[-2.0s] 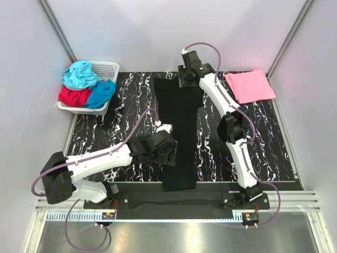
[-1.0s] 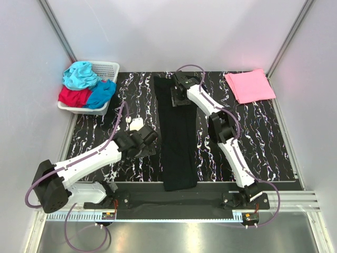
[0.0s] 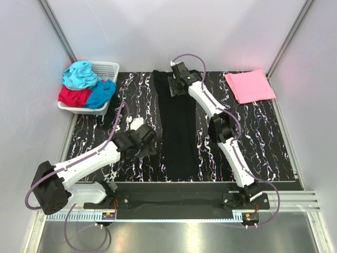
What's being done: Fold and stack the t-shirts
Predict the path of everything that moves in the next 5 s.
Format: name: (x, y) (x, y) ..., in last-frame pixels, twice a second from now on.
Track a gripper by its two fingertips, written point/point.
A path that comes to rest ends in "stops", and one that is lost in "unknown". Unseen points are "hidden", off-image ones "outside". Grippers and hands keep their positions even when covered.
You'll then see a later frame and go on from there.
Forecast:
black t-shirt: (179, 120) (179, 120) (179, 120) (179, 120) (179, 120) (179, 120) (179, 120) (178, 119) (178, 115) (178, 108) (178, 103)
left gripper: (155, 154)/(156, 140) (150, 153)/(153, 140) (157, 148)/(164, 144) (158, 158)/(167, 154) (160, 168)/(170, 163) (167, 168)/(177, 164) (168, 171)/(172, 169) (165, 168)/(169, 167) (163, 158)/(167, 157) (163, 141)/(167, 139) (164, 120)/(167, 118)
right gripper: (172, 96)/(182, 95) (185, 93)/(195, 94) (208, 132)/(216, 134) (200, 150)/(205, 146) (191, 167)/(193, 157) (191, 169)/(192, 160) (193, 171)/(194, 166) (191, 168)/(192, 164) (189, 158)/(191, 156) (187, 140)/(190, 139) (186, 116)/(189, 116)

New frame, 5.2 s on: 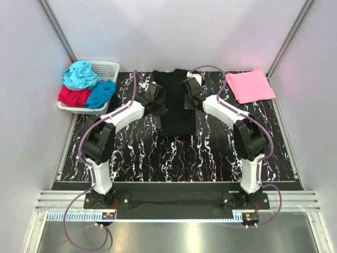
left gripper: (164, 113)/(167, 111) (164, 111)/(168, 108) (163, 109)/(167, 106) (159, 109)/(165, 105) (160, 115)/(167, 111) (162, 116)/(169, 111) (166, 110)/(171, 107) (166, 102)/(170, 99) (156, 95)/(161, 92) (155, 98)/(163, 94) (158, 103)/(166, 98)
right gripper: (186, 109)/(189, 109) (185, 105)/(188, 105) (185, 103)/(190, 103) (189, 104)/(196, 104) (186, 110)/(194, 109) (185, 109)/(191, 109) (184, 108)/(188, 108) (182, 97)/(187, 97) (185, 91)/(191, 91) (189, 95)/(198, 95) (188, 99)/(196, 99)

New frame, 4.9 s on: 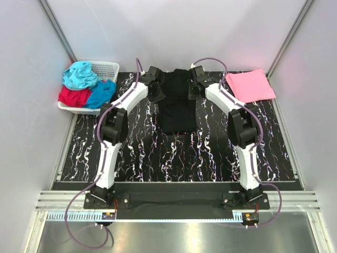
left gripper: (157, 102)/(165, 98) (162, 104)/(171, 99) (165, 101)/(172, 97) (161, 99)/(167, 95) (157, 97)/(162, 93) (148, 101)/(156, 96) (149, 131)/(157, 127) (155, 131)/(164, 126) (156, 132)/(164, 128) (160, 130)/(163, 129) (160, 130)/(163, 128)
right gripper: (189, 99)/(197, 99) (186, 100)/(194, 100) (185, 99)/(190, 99) (186, 97)/(191, 97) (187, 95)/(193, 95) (193, 97)/(201, 97) (202, 121)/(211, 122) (196, 125)/(206, 124) (193, 127)/(201, 127) (193, 128)/(197, 128) (194, 129)/(197, 129)

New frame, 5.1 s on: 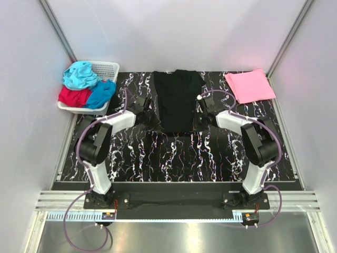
black t-shirt: (178, 100) (177, 110) (175, 120) (176, 114) (177, 109) (179, 100) (179, 98) (179, 98) (179, 98) (179, 99) (179, 102)
left gripper: (160, 130)/(163, 128) (157, 138)/(160, 136) (155, 146)/(158, 144) (158, 123)/(162, 120) (155, 103)/(159, 100) (155, 88)/(159, 85) (155, 93)/(161, 88) (151, 94)/(161, 87) (155, 96)/(167, 88) (159, 98)/(171, 91) (160, 106)/(172, 103)
right gripper: (194, 130)/(197, 130) (195, 137)/(198, 138) (196, 145)/(200, 145) (189, 121)/(193, 121) (188, 97)/(192, 97) (189, 81)/(193, 81) (194, 90)/(202, 91) (194, 88)/(204, 90) (195, 83)/(206, 84) (188, 96)/(200, 95) (185, 106)/(197, 105)

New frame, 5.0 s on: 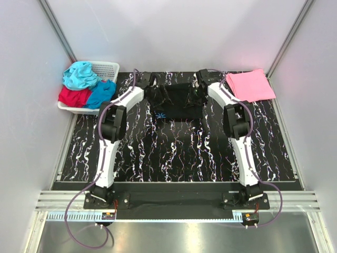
black t-shirt: (179, 102) (176, 123) (177, 123) (177, 123) (177, 123) (177, 123) (177, 123) (177, 123) (177, 123) (177, 121) (177, 120)
left gripper: (160, 107)/(172, 103) (157, 127)/(170, 125) (154, 119)/(167, 118) (141, 111)/(155, 106) (152, 109)/(165, 104) (163, 102)/(173, 99) (160, 107)/(169, 104) (158, 109)/(166, 106) (160, 108)/(166, 105) (155, 104)/(163, 100) (150, 100)/(161, 96)
right gripper: (185, 107)/(196, 105) (182, 128)/(194, 125) (185, 110)/(197, 109) (188, 108)/(203, 108) (185, 105)/(200, 105) (183, 102)/(195, 102) (185, 103)/(195, 103) (186, 105)/(194, 105) (183, 105)/(190, 105) (186, 100)/(195, 100) (188, 95)/(200, 95)

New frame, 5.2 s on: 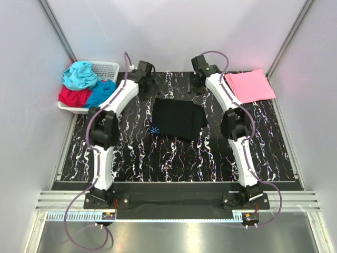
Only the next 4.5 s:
black t-shirt: (177, 119) (177, 119) (177, 119) (177, 119) (177, 119) (179, 116) (183, 111) (186, 107) (188, 107) (190, 109)
left gripper: (148, 99)/(160, 93) (146, 106)/(158, 100) (145, 113)/(157, 107) (144, 117)/(156, 112) (145, 118)/(157, 113) (148, 113)/(160, 108) (152, 106)/(163, 101) (156, 98)/(167, 93) (163, 99)/(174, 95) (171, 103)/(182, 99)
right gripper: (190, 93)/(202, 93) (190, 106)/(202, 108) (191, 120)/(202, 123) (191, 130)/(202, 133) (188, 132)/(200, 135) (191, 128)/(201, 130) (196, 122)/(204, 123) (201, 116)/(206, 117) (203, 116)/(207, 117) (203, 119)/(208, 120)

